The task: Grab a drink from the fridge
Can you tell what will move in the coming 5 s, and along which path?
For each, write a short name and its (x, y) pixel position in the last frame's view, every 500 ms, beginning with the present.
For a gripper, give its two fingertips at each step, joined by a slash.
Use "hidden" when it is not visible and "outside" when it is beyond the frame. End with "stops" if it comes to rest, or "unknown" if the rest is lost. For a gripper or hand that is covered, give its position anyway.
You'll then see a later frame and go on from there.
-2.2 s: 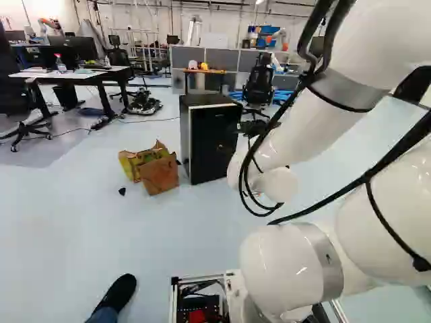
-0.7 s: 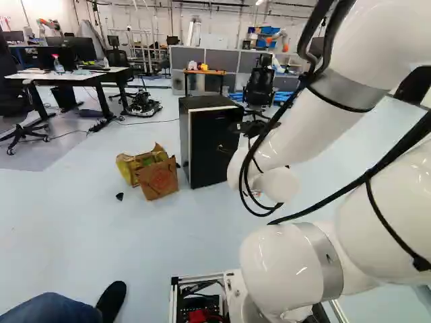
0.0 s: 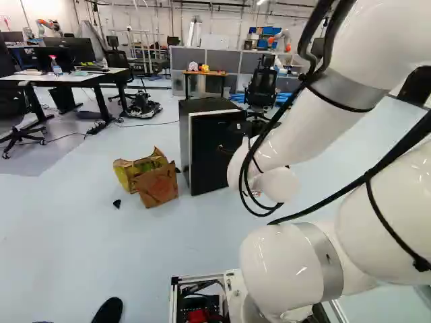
black mini fridge door: (217, 151) (226, 154) (238, 159) (240, 161) (247, 167) (250, 171) (250, 174) stops
robot's right gripper: (221, 146)/(250, 146) (221, 146)/(250, 146) (221, 146)/(250, 146) (221, 146)/(250, 146) (221, 146)/(250, 146) (221, 146)/(250, 146) (221, 146)/(250, 146) (222, 146)/(251, 146) (222, 144)/(251, 147) (219, 138)/(247, 143) (216, 136)/(244, 142)

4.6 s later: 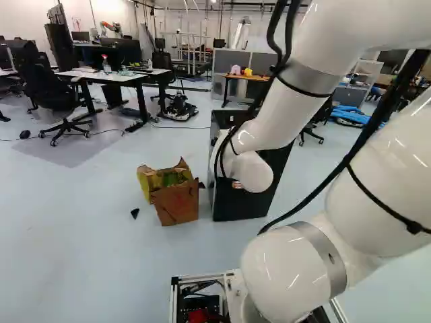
robot's right gripper: (218, 138)/(246, 143) (216, 135)/(243, 141) (215, 135)/(242, 142) (215, 137)/(242, 144) (214, 139)/(240, 147) (213, 141)/(237, 150) (213, 141)/(235, 151) (212, 138)/(233, 148) (214, 136)/(234, 148) (218, 136)/(237, 148) (222, 136)/(241, 148)

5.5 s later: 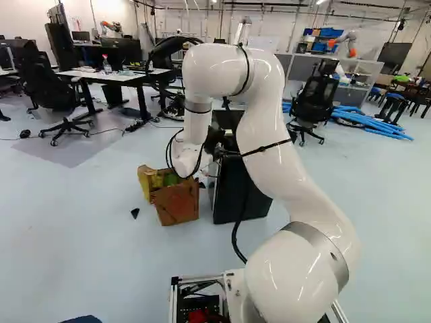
black mini fridge door: (251, 178) (252, 183) (253, 187) (255, 188) (255, 188) (259, 194) (267, 197) (277, 200) (291, 201) (302, 200) (310, 198)
robot's right gripper: (227, 136)/(246, 149) (229, 139)/(248, 151) (231, 142)/(252, 155) (235, 146)/(257, 159) (241, 151)/(265, 163) (250, 157)/(276, 170) (265, 164)/(293, 179) (286, 171)/(313, 191) (307, 176)/(329, 201) (320, 177)/(334, 204) (333, 177)/(340, 204)

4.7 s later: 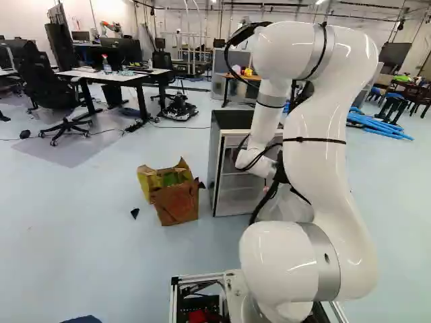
black mini fridge door: (306, 200) (312, 197) (317, 195) (319, 193) stops
robot's right gripper: (324, 178)/(336, 205) (338, 177)/(343, 204) (346, 176)/(348, 202) (351, 170)/(354, 196) (349, 167)/(358, 192) (339, 161)/(358, 185) (324, 156)/(349, 177) (307, 152)/(335, 170) (289, 149)/(318, 161) (272, 144)/(300, 153) (255, 148)/(282, 153)

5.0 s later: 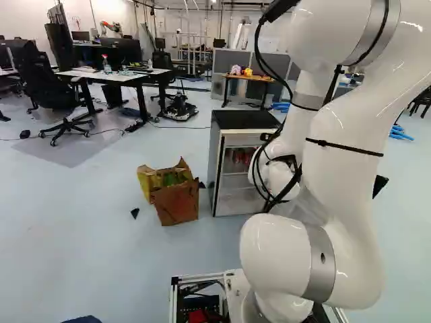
robot's right gripper: (255, 148)/(282, 153) (241, 154)/(265, 156) (238, 159)/(261, 161) (235, 163)/(258, 164) (235, 165)/(257, 166) (236, 165)/(257, 167) (236, 165)/(256, 167) (236, 165)/(255, 166) (236, 163)/(255, 164) stops

